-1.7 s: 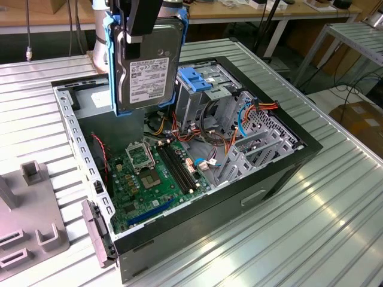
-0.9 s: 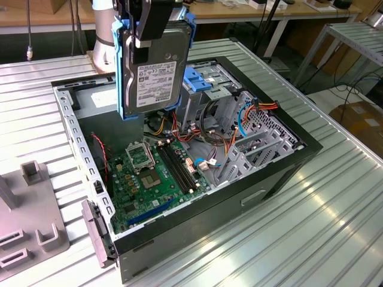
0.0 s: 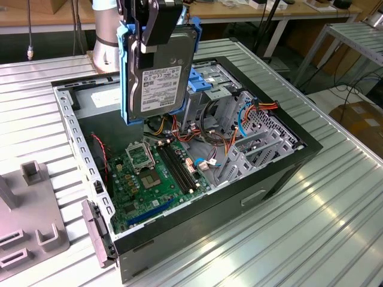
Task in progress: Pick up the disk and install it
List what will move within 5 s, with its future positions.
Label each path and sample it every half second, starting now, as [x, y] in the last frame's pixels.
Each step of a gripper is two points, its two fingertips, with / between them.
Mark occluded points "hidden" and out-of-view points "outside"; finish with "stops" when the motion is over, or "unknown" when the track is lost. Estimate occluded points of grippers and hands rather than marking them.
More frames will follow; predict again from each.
hard disk in blue caddy: [158, 74] [160, 76] [162, 78] [165, 80] [168, 83] [170, 85] [173, 86] [178, 86] [184, 85] [189, 84] [194, 84]
gripper: [140, 57]/[148, 68] [142, 59]/[150, 70] [144, 61]/[152, 72] [146, 64]/[155, 75] [149, 67]/[158, 78] [151, 69]/[160, 81] [155, 70]/[164, 82] [161, 70]/[170, 81] [167, 69]/[177, 80] [173, 68]/[183, 79] [178, 68]/[188, 79]

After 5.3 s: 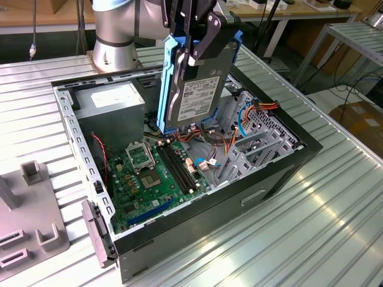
hard disk in blue caddy: [197, 84] [200, 87] [203, 89] [204, 90] [204, 90] [206, 90] [208, 90] [209, 90] [210, 90] stops
gripper: [182, 68]/[192, 79] [185, 71]/[195, 82] [187, 73]/[197, 84] [188, 74]/[198, 85] [188, 74]/[198, 85] [190, 73]/[200, 84] [194, 73]/[204, 84] [194, 73]/[204, 84] [194, 73]/[205, 84] [194, 73]/[205, 84] [196, 76]/[207, 87]

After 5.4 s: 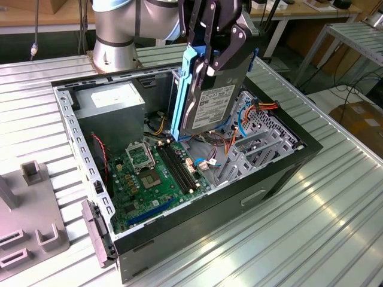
hard disk in blue caddy: [212, 92] [214, 92] [216, 93] [217, 95] [219, 96] [220, 97] [221, 98] [224, 99] [226, 100] [228, 100] [230, 101]
gripper: [198, 76]/[208, 88] [199, 76]/[210, 87] [201, 76]/[212, 88] [203, 78]/[214, 90] [205, 79]/[215, 91] [206, 81]/[217, 93] [208, 82]/[219, 94] [211, 83]/[222, 95] [212, 84]/[224, 96] [215, 84]/[226, 96] [216, 85]/[228, 97]

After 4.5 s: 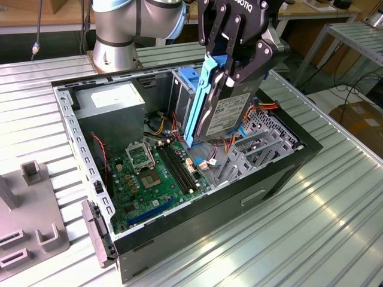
hard disk in blue caddy: [228, 100] [230, 101] [231, 101] [233, 101] [235, 101] [241, 100] [248, 100] [254, 99] [262, 99] [270, 99] [273, 103]
gripper: [215, 84]/[226, 96] [216, 85]/[228, 97] [219, 85]/[230, 97] [220, 85]/[232, 97] [223, 85]/[234, 97] [228, 84]/[240, 96] [237, 83]/[248, 94] [245, 83]/[257, 94] [253, 82]/[264, 93] [263, 84]/[274, 95] [266, 88]/[278, 99]

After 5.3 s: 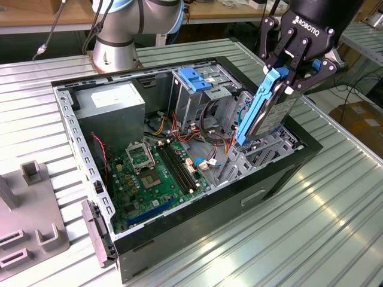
hard disk in blue caddy: [275, 105] [274, 107] [274, 110] [273, 112] [273, 114] [273, 115] [272, 116] [272, 118] stops
gripper: [268, 90]/[279, 100] [268, 92]/[279, 102] [269, 95]/[280, 105] [269, 98]/[280, 108] [269, 99]/[280, 110] [269, 101]/[280, 111] [269, 102]/[279, 113] [268, 104]/[279, 114] stops

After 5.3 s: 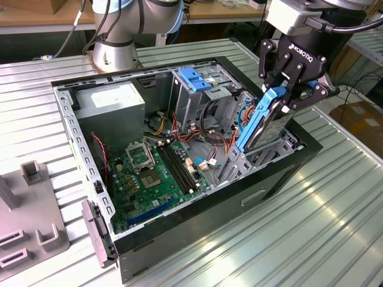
hard disk in blue caddy: [271, 120] [270, 121] [270, 121] [270, 121] [254, 145] [247, 157] stops
gripper: [267, 106]/[277, 117] [266, 107]/[277, 118] [266, 107]/[277, 118] [266, 107]/[277, 118] [266, 107]/[277, 119] [265, 106]/[278, 119] [267, 110]/[274, 117] [270, 119]/[270, 119] [268, 123]/[268, 123] stops

